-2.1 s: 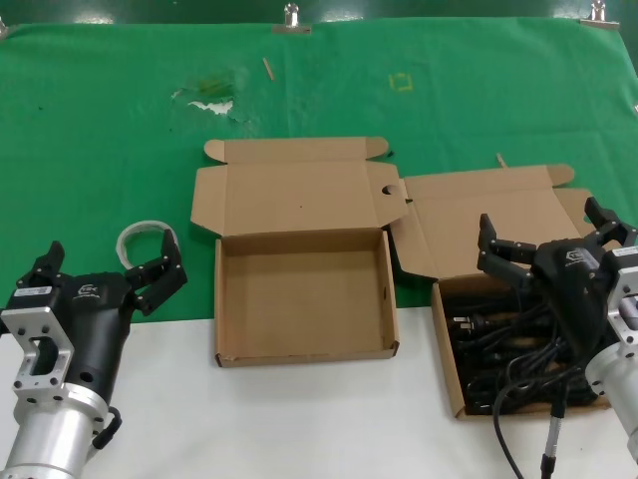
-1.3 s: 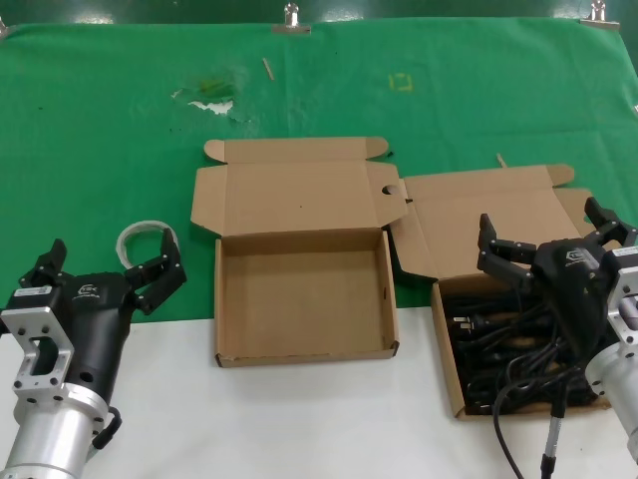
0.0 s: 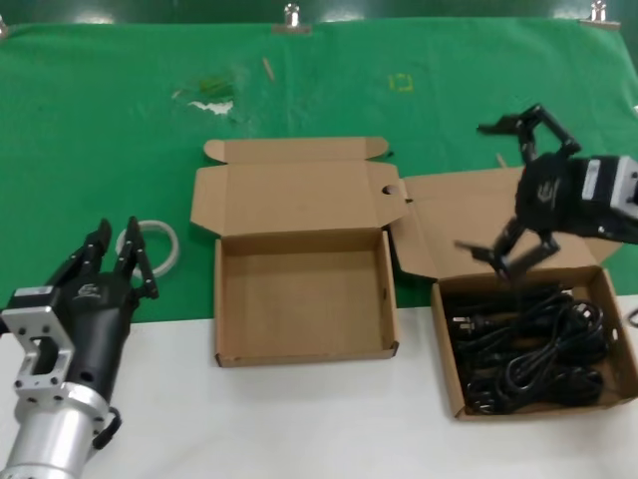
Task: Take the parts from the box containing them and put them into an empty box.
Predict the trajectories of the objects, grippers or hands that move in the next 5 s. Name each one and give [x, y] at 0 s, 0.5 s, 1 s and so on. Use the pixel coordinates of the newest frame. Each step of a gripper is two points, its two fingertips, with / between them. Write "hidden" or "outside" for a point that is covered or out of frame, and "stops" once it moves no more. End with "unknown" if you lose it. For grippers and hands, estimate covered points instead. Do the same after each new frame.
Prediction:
bundled black power cord: [552, 347] [552, 347] [552, 347] [552, 347] [552, 347] [552, 347] [553, 349] [553, 352] [529, 328] [463, 276] [368, 265]
robot's right gripper: [458, 244]/[480, 135] [547, 344]/[504, 247] [562, 395]/[505, 305] [558, 409]/[501, 319] [560, 424]/[503, 335] [556, 420]/[507, 342] [548, 417]/[513, 360] [530, 397]/[517, 375] [515, 364]/[506, 348] [439, 297]/[433, 281] [342, 290]/[336, 273]

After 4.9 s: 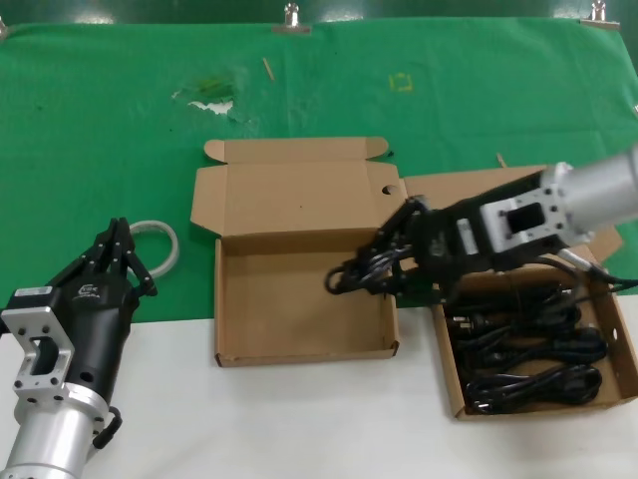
bundled black power cord: [382, 260] [315, 282] [309, 288] [314, 289] [305, 282] stops
robot's left gripper: [114, 221]/[122, 220] [114, 221]/[122, 220] [114, 221]/[122, 220] [114, 221]/[122, 220] [114, 221]/[122, 220] [114, 221]/[122, 220] [114, 221]/[122, 220] [112, 221]/[124, 220] [100, 224]/[136, 221] [77, 233]/[155, 225] [65, 238]/[164, 229]
robot's right gripper: [359, 287]/[354, 270] [293, 307]/[287, 292] [286, 313]/[280, 299] [290, 312]/[285, 299] [280, 302]/[275, 287] [284, 308]/[273, 280] [293, 322]/[272, 263] [300, 331]/[273, 251] [278, 321]/[272, 229] [277, 292]/[305, 203] [315, 260]/[374, 187]

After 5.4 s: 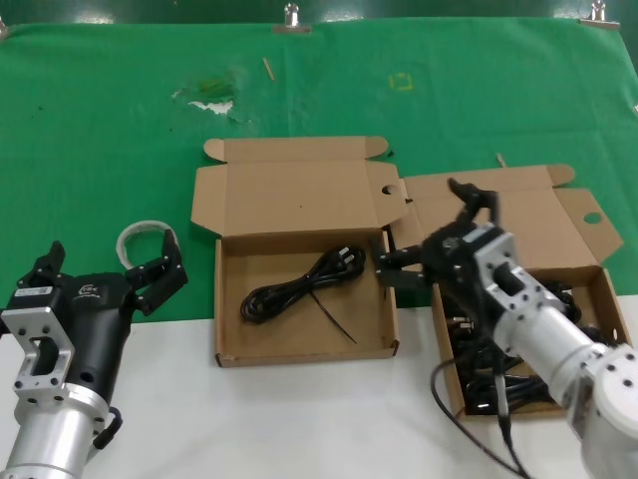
robot's right gripper: [370, 239]/[449, 185] [464, 221]/[562, 197] [493, 218]/[595, 202] stops

